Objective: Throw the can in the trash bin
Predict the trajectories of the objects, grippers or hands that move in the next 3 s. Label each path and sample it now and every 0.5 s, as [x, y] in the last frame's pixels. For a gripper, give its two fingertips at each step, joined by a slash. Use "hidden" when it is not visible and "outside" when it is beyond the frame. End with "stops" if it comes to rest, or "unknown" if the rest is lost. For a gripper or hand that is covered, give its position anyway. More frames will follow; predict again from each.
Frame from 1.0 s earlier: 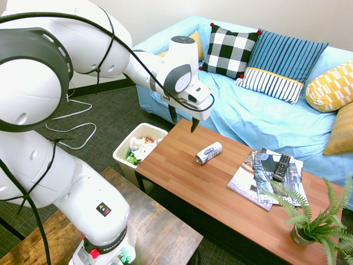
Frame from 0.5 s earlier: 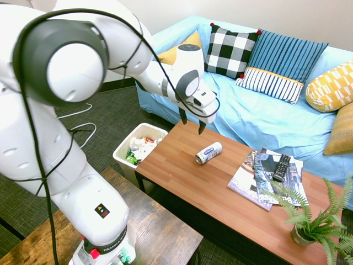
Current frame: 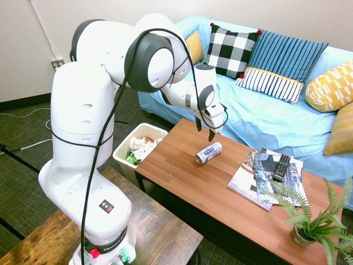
white and blue can: [208, 153] [208, 153] [208, 153] [210, 152] [211, 150] [174, 129] [150, 130]
gripper: [210, 139]/[201, 130] [213, 152]/[205, 143] [216, 157]/[208, 148] [215, 156]/[208, 148] [215, 153]/[211, 149] [184, 118]/[181, 116] [150, 131]/[146, 130]

